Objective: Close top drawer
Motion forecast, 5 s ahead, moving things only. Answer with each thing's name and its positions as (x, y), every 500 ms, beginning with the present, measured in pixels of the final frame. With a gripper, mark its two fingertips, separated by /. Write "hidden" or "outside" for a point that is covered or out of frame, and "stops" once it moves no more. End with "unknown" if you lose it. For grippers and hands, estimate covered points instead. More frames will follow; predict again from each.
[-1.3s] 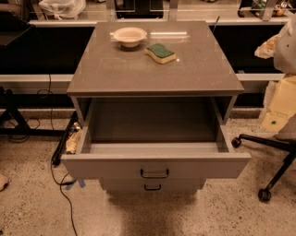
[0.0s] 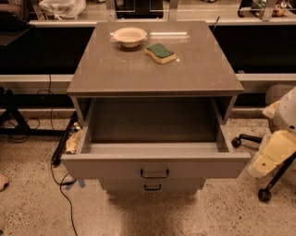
gray drawer with black handle: (154, 136) (154, 136) (154, 136) (154, 136) (154, 136) (154, 136) (154, 136) (154, 128) (154, 125) (154, 118) (154, 112)
robot gripper: (258, 172)/(253, 174) (252, 182)/(247, 182) (245, 192)/(241, 190) (239, 195)/(235, 192) (233, 193)/(231, 190) (226, 190)/(224, 186) (213, 183)/(211, 178) (209, 178)/(207, 174) (202, 167)/(200, 163) (194, 158)/(192, 153) (185, 147)/(183, 142)

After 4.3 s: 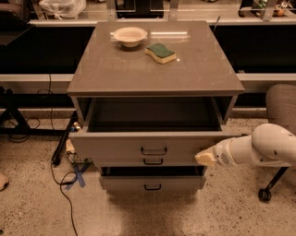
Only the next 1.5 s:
gray drawer with black handle: (154, 120) (154, 114) (154, 110) (154, 107)
robot gripper: (197, 161)/(195, 157) (188, 150)/(186, 146) (179, 141)/(177, 136) (177, 136)/(176, 131)

